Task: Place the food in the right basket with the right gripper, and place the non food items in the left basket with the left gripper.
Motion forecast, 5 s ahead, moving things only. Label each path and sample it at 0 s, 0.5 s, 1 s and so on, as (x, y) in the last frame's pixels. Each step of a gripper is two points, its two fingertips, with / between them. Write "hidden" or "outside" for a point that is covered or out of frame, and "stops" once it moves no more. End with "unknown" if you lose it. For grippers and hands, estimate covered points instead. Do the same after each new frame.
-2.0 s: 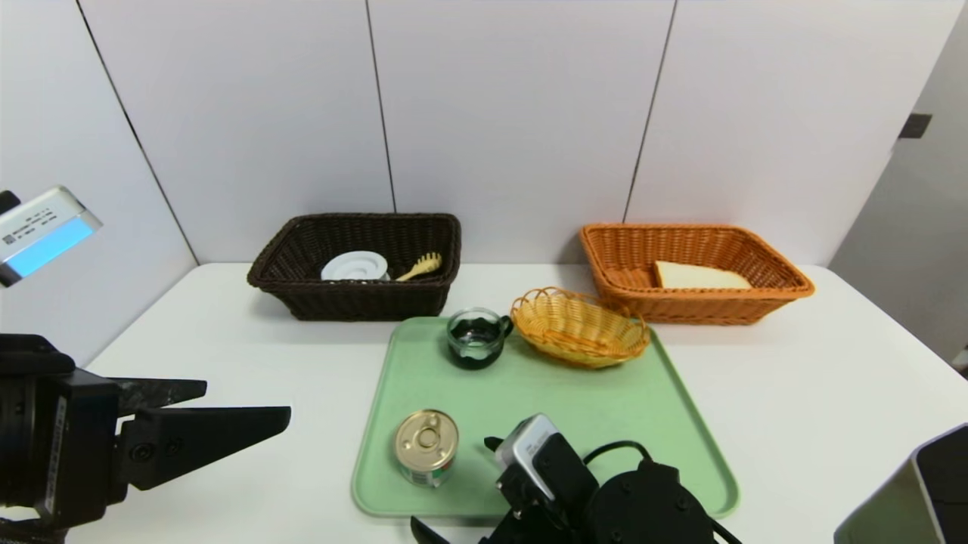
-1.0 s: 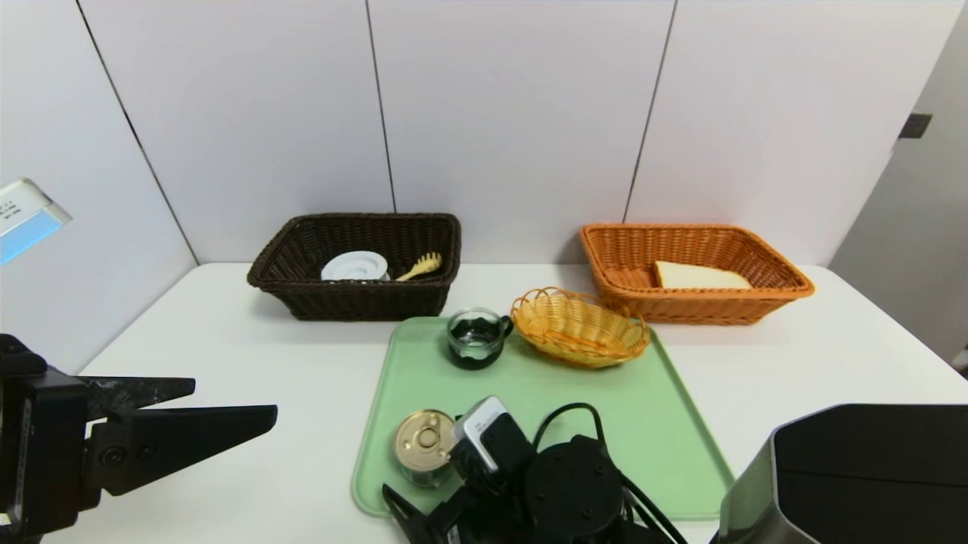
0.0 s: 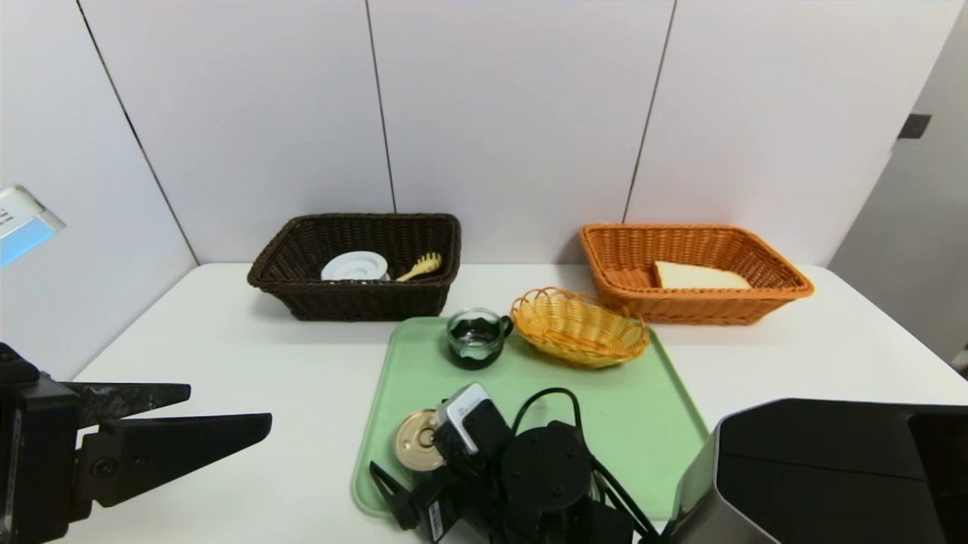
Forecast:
small tin can with gold lid: (427, 447) (421, 444) (417, 443) (444, 341) (498, 206) (648, 128) (708, 178) (689, 221) (667, 242) (648, 254) (646, 256)
left gripper: (272, 422)/(191, 390) (273, 426)/(192, 395) (274, 429)/(194, 397) (275, 436)/(194, 403) (275, 445)/(194, 410) (263, 448)/(183, 411) (257, 448)/(178, 411) (253, 446)/(175, 411) (256, 445)/(176, 410) (259, 444)/(179, 409) (263, 441)/(182, 408)
right gripper: (371, 462)/(443, 402) (377, 451)/(436, 408) (381, 444)/(431, 411) (403, 342)/(457, 317) (453, 205)/(509, 193) (613, 126)/(655, 120) (672, 178)/(710, 168) (654, 220)/(689, 212) (638, 239)/(674, 231) (626, 247)/(664, 240) (625, 238)/(670, 233)

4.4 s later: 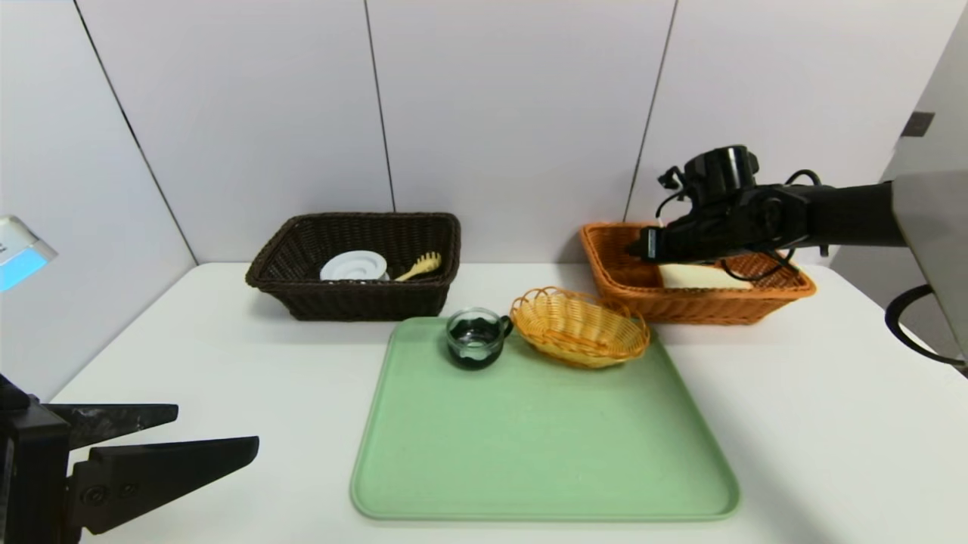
left gripper: (259, 444)/(178, 410) (262, 442)/(181, 408) (265, 439)/(184, 407) (272, 427)/(190, 400) (301, 375)/(221, 361) (391, 302)/(321, 298) (449, 300)/(373, 309) (478, 316)/(406, 323) (486, 325)/(422, 327) (483, 328)/(426, 330) (479, 330)/(429, 333)
right gripper: (626, 249)/(662, 242) (625, 240)/(669, 235) (624, 230)/(675, 228) (633, 218)/(694, 222) (682, 202)/(755, 229) (726, 221)/(792, 292) (770, 269)/(841, 341) (771, 289)/(844, 360) (769, 299)/(843, 370) (773, 308)/(847, 378) (778, 316)/(852, 386)

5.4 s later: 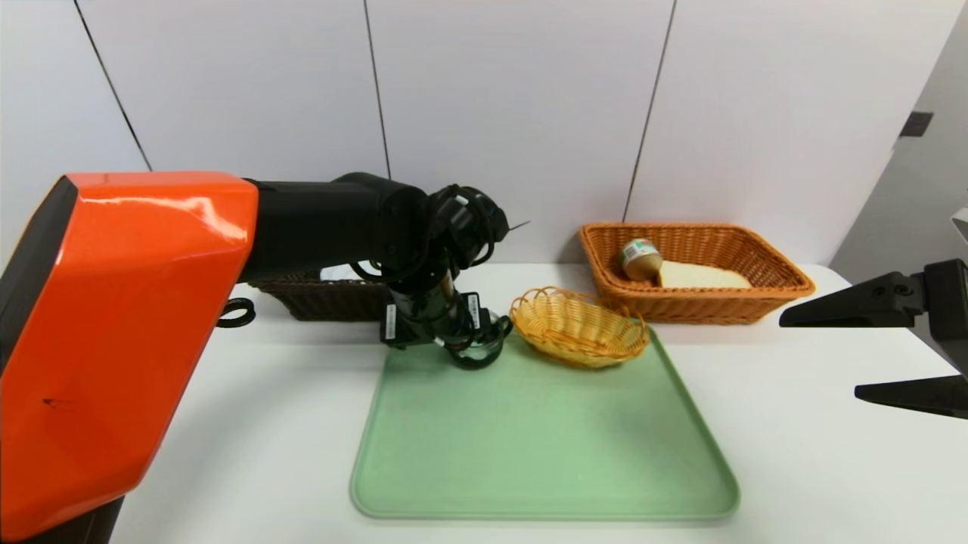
glass cup with dark handle: (476, 338) (476, 338) (476, 338) (472, 343) (480, 325) (481, 260) (419, 193) (368, 224) (354, 239) (352, 250) (352, 255)
left gripper: (478, 332)/(431, 335) (478, 334)/(433, 337) (471, 333)/(438, 336) (458, 335)/(446, 337) (465, 317)/(454, 320) (468, 253)/(458, 257) (409, 190)/(399, 195) (360, 221)/(349, 225) (346, 236)/(335, 239) (346, 245)/(329, 249) (350, 241)/(316, 245)

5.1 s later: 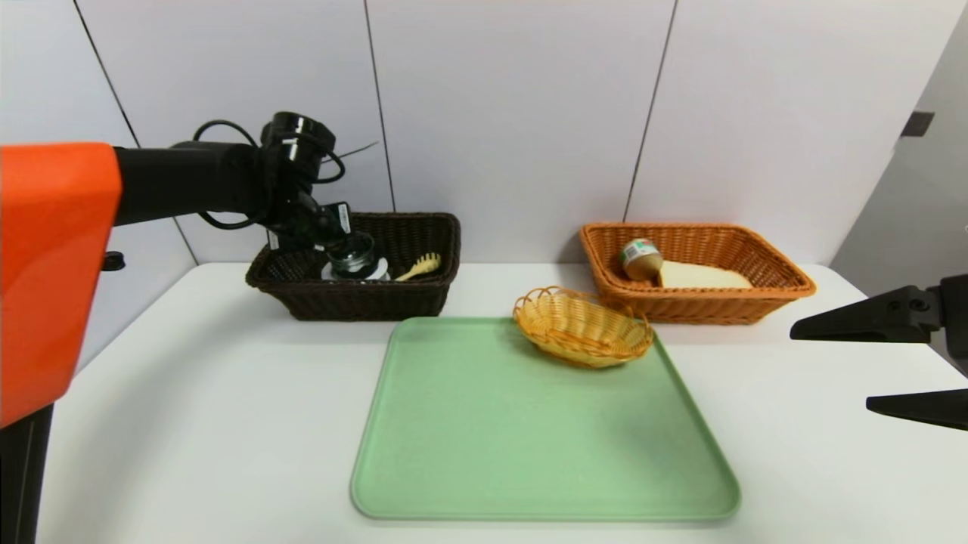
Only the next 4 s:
left gripper: (351, 240)/(315, 245) (324, 162)/(289, 157) outside outside outside outside outside outside outside
right gripper: (790, 334)/(865, 403) (822, 334)/(905, 348) outside outside outside outside outside outside outside

